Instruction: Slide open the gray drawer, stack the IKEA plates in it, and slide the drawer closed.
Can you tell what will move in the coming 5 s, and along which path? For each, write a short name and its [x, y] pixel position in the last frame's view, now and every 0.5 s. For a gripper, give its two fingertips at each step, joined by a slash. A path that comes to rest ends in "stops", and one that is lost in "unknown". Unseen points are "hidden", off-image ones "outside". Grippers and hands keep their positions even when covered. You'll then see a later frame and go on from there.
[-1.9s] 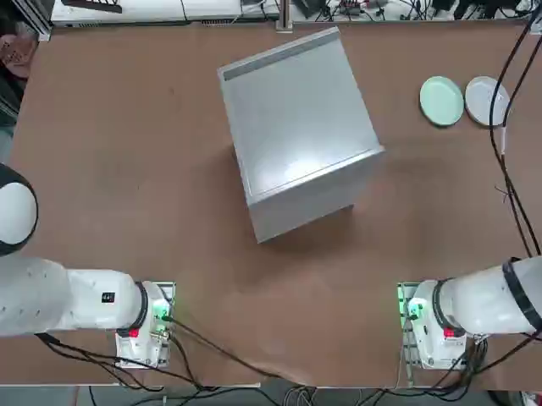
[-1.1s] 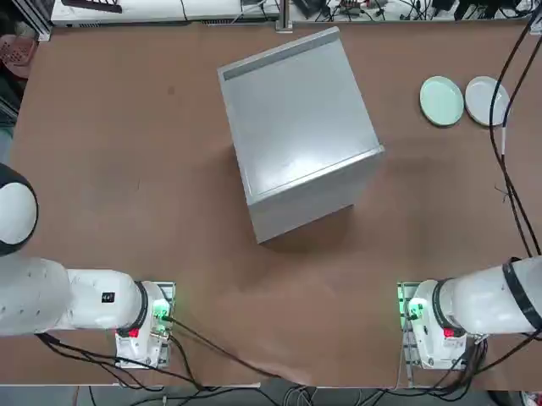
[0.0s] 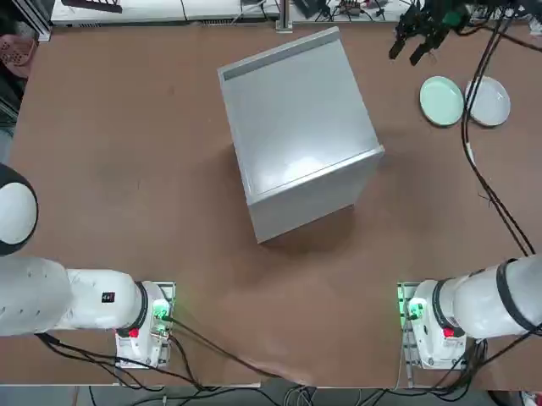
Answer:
gray-fronted wooden drawer: hidden hidden hidden hidden hidden hidden hidden [327, 120] [348, 113] [368, 107] [377, 103]
right gripper: [392, 58]/[412, 64] [377, 76]/[396, 79] [361, 91]/[379, 96] [360, 90]/[373, 100] [358, 88]/[370, 101] [357, 89]/[368, 104] [357, 90]/[367, 107] [364, 93]/[374, 105] [388, 90]/[396, 101] [410, 88]/[418, 100] [422, 87]/[429, 99]

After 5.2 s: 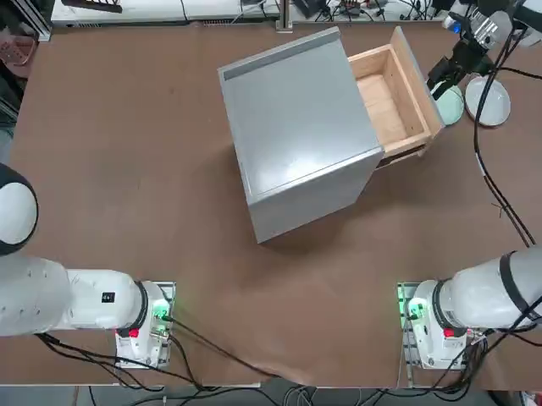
mint green plate: [441, 101] [441, 101] [441, 101] [441, 101] [441, 101] [441, 101] [441, 101] [441, 101] [442, 99] [444, 93] [455, 62]
right gripper: [429, 87]/[435, 99] [437, 78]/[450, 81] [451, 64]/[468, 65] [453, 68]/[471, 74] [452, 81]/[470, 94] [451, 96]/[467, 111] [452, 108]/[466, 122] [453, 115]/[464, 127] [455, 115]/[463, 124] [461, 103]/[465, 107] [478, 67]/[482, 71]

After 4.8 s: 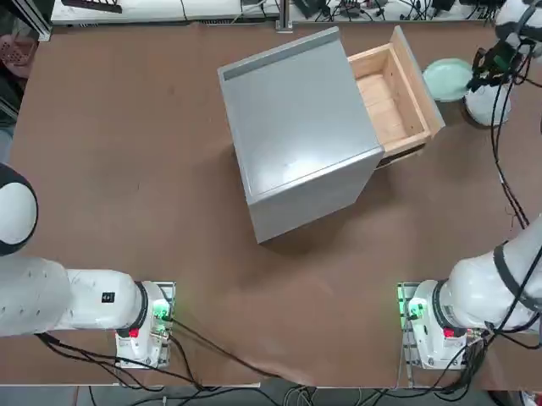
mint green plate: [447, 79] [463, 44] [473, 6] [440, 33] [408, 59] [395, 79] [382, 92] [376, 111] [375, 116] stops
right gripper: [468, 86]/[473, 90] [487, 47]/[492, 52] [504, 8]/[509, 14] [469, 30]/[475, 36] [434, 53]/[441, 58] [419, 69]/[426, 73] [404, 80]/[412, 82] [396, 78]/[414, 79] [421, 57]/[445, 58] [451, 59]/[475, 62] [479, 69]/[503, 76]

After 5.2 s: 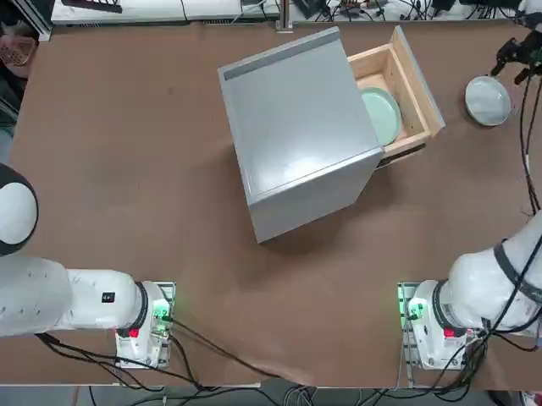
white plate: [488, 101] [488, 101] [488, 101] [488, 101] [488, 101] [493, 75] [499, 49] [504, 24] [479, 18] [438, 47] [414, 79]
right gripper: [493, 74]/[517, 83] [503, 84]/[521, 98] [503, 101]/[519, 114] [500, 107]/[516, 119] [501, 108]/[511, 118] [510, 82]/[518, 91] [518, 56]/[526, 63] [526, 30]/[534, 36] [502, 20]/[509, 25] [465, 43]/[472, 46] [441, 73]/[448, 77]

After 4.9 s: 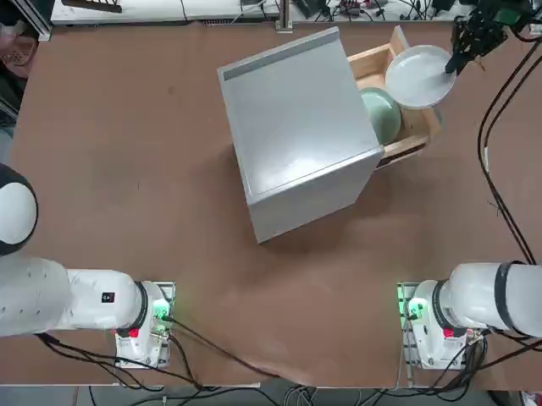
white plate: [421, 77] [393, 85] [383, 88] [373, 91] [372, 99] [374, 107] [375, 116] stops
right gripper: [448, 70]/[456, 74] [419, 83]/[427, 86] [408, 89]/[414, 92] [396, 94]/[402, 98] [403, 82]/[417, 86] [417, 63]/[440, 67] [431, 45]/[464, 48] [436, 50]/[465, 52] [442, 55]/[466, 55] [438, 66]/[452, 66] [427, 76]/[434, 78]

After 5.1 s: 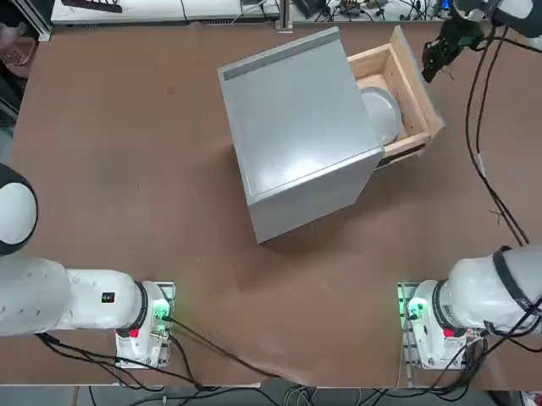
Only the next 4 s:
gray-fronted wooden drawer: [382, 101] [373, 105] [356, 111] [347, 114] hidden hidden hidden hidden hidden
right gripper: [424, 79]/[429, 81] [411, 79]/[416, 82] [394, 86]/[399, 89] [380, 93]/[384, 96] [368, 100]/[373, 104] [364, 99]/[370, 102] [379, 75]/[388, 76] [403, 49]/[422, 49] [424, 40]/[451, 38]

